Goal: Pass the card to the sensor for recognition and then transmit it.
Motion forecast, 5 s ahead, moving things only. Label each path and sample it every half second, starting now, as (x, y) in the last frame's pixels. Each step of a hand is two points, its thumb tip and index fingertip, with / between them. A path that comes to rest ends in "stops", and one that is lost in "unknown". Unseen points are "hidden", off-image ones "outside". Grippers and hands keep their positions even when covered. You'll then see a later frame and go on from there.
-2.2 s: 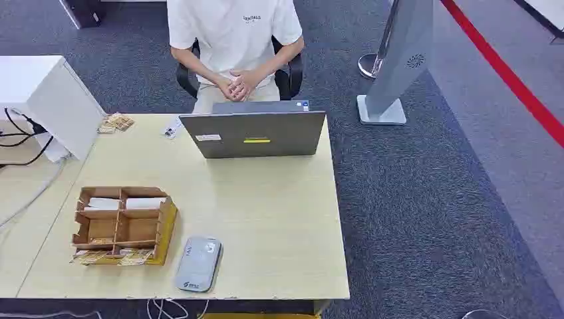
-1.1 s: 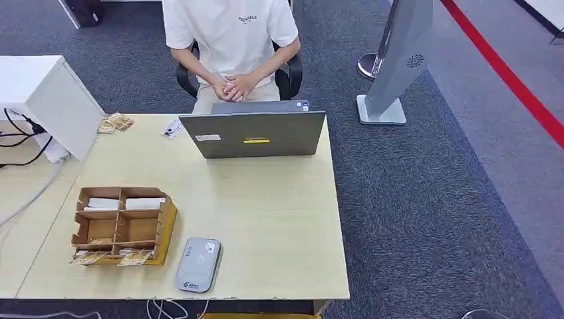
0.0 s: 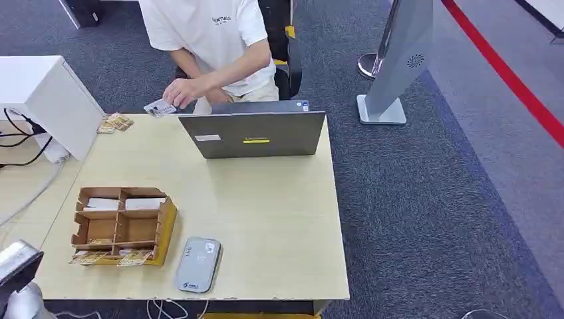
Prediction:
white ID card: (160, 108) (85, 127) (82, 150) (94, 168) (96, 174) (93, 170) (94, 166) (109, 169) (124, 173) (147, 189) (161, 211)
robot hand: outside (54, 150)/(1, 122) (87, 161)/(38, 107) (99, 174)/(67, 117) (100, 178)/(73, 123) (97, 173)/(79, 138) (95, 168)/(89, 158) (110, 172)/(105, 161) (125, 176)/(120, 165) (150, 191)/(147, 180) (163, 215)/(160, 202)
human hand on the left: (225, 95)/(226, 106) (227, 97)/(225, 108) (227, 98)/(224, 108) (227, 98)/(225, 108) (228, 98)/(226, 108) (228, 98)/(225, 108) (228, 97)/(226, 107) (232, 90)/(232, 102) (236, 84)/(237, 97) stops
human hand on the right: (170, 99)/(163, 98) (108, 119)/(103, 117) (105, 139)/(100, 138) (115, 158)/(109, 158) (116, 164)/(110, 163) (112, 163)/(106, 161) (116, 153)/(112, 152) (164, 120)/(162, 125) (211, 87)/(213, 99) (231, 72)/(232, 87) (233, 72)/(233, 88)

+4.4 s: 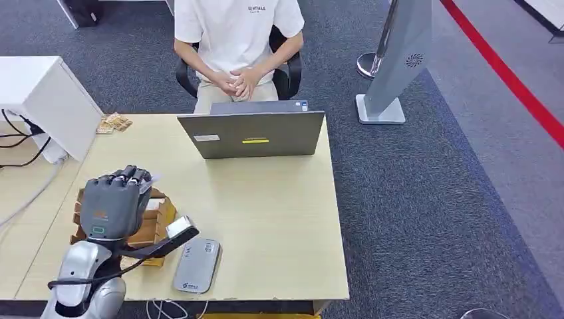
white ID card: (144, 184) (158, 207) (170, 229) (180, 249) (194, 263) (195, 262) (147, 225) (99, 176) (84, 142) (111, 137) (172, 134)
robot hand: (147, 187)/(144, 175) (160, 210)/(158, 197) (172, 232)/(170, 219) (183, 253)/(181, 240) (197, 269)/(198, 256) (199, 268)/(200, 256) (151, 229)/(148, 217) (100, 181)/(94, 167) (82, 148)/(77, 131) (88, 149)/(81, 122) (97, 159)/(86, 107)
human hand on the left: (236, 81)/(239, 93) (236, 82)/(238, 94) (236, 82)/(238, 94) (234, 81)/(237, 94) (233, 80)/(236, 93) (232, 85)/(233, 97) (217, 94)/(214, 103) (216, 99)/(212, 108) (219, 99)/(216, 110) (215, 99)/(212, 109) (210, 96)/(207, 108)
human hand on the right: (231, 72)/(232, 86) (233, 72)/(233, 87) (232, 71)/(232, 87) (229, 69)/(227, 85) (228, 68)/(226, 85) (234, 72)/(230, 89) (205, 81)/(199, 94) (141, 102)/(136, 117) (99, 124)/(97, 139) (122, 123)/(123, 130) (184, 108)/(185, 116)

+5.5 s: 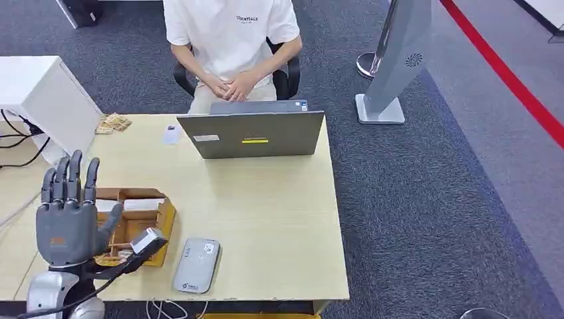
robot hand: (120, 204)/(95, 159) (140, 226)/(126, 178) (150, 241)/(141, 191) (156, 255)/(151, 204) (159, 270)/(157, 217) (156, 280)/(154, 227) (148, 281)/(144, 229) (137, 278)/(130, 224) (134, 274)/(127, 221) (138, 272)/(132, 220) (141, 268)/(137, 227)

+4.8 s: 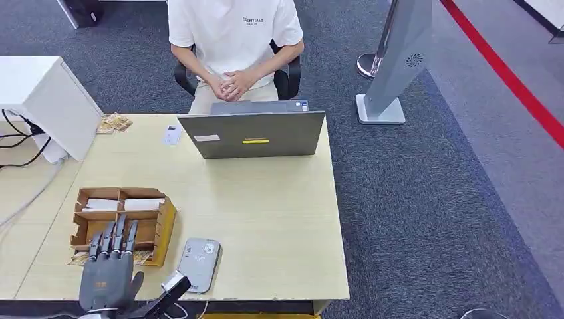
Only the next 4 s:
yellow patterned card: (135, 257) (135, 257) (134, 258) (134, 259) (115, 241) (115, 223) (95, 166) (98, 162) (100, 159)
robot hand: (141, 272)/(136, 220) (141, 263)/(138, 236) (141, 262)/(138, 242) (140, 261)/(138, 248) (121, 248)/(117, 235) (117, 237)/(115, 225) (103, 174)/(101, 161) (106, 169)/(104, 157) (107, 166)/(106, 154)
human hand on the left: (229, 85)/(231, 99) (230, 85)/(232, 99) (228, 87)/(229, 99) (225, 89)/(225, 100) (230, 96)/(226, 106) (227, 96)/(222, 107) stops
human hand on the right: (224, 73)/(221, 87) (224, 74)/(221, 87) (222, 74)/(219, 87) (221, 74)/(217, 86) (175, 72)/(167, 89) (144, 111)/(130, 137) (134, 127)/(115, 146) (129, 131)/(111, 149) (126, 133)/(109, 151)

